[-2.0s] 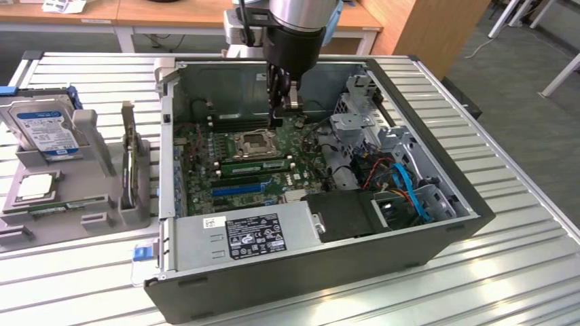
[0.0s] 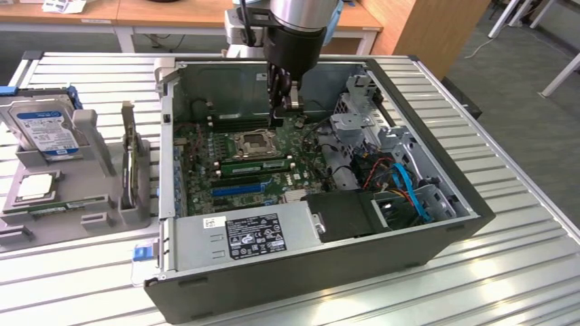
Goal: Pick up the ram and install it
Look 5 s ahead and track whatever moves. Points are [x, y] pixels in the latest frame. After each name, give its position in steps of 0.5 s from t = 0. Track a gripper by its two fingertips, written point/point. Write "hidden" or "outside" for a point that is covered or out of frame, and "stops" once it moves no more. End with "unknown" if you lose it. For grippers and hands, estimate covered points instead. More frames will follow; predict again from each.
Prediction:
gripper: [274, 125]/[274, 125] [273, 122]/[275, 128] [273, 122]/[275, 128] [273, 123]/[275, 127] [274, 125]/[274, 125] [275, 125]/[275, 125] [281, 124]/[281, 125] [289, 124]/[289, 124] [293, 124]/[293, 124] stops

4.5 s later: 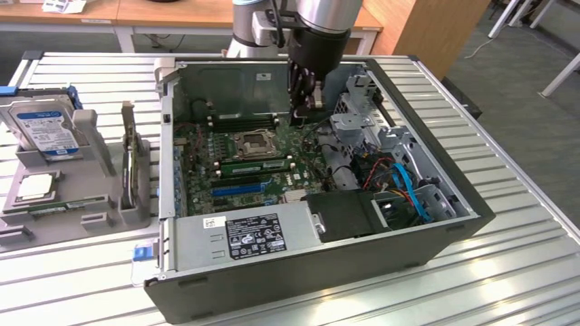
gripper: [293, 124]/[293, 124] [292, 127]/[292, 127] [291, 131]/[291, 131] [291, 135]/[291, 135] [290, 138]/[290, 138] [289, 141]/[289, 141] [289, 144]/[289, 144] [288, 146]/[288, 146] stops

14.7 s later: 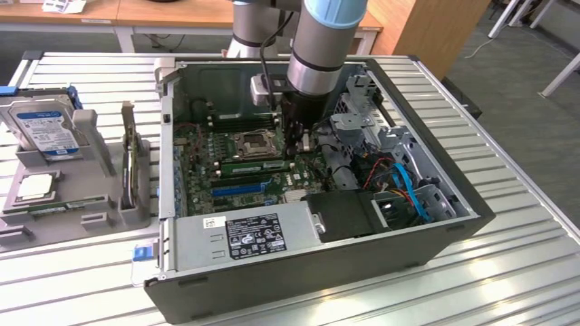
gripper: [287, 158]/[287, 158] [287, 159]/[287, 159] [287, 159]/[287, 159] [287, 156]/[287, 156] [288, 152]/[288, 152] [288, 150]/[288, 150] [287, 150]/[287, 150] [283, 151]/[283, 151] [277, 151]/[277, 151] [269, 152]/[269, 152] [262, 153]/[262, 153]

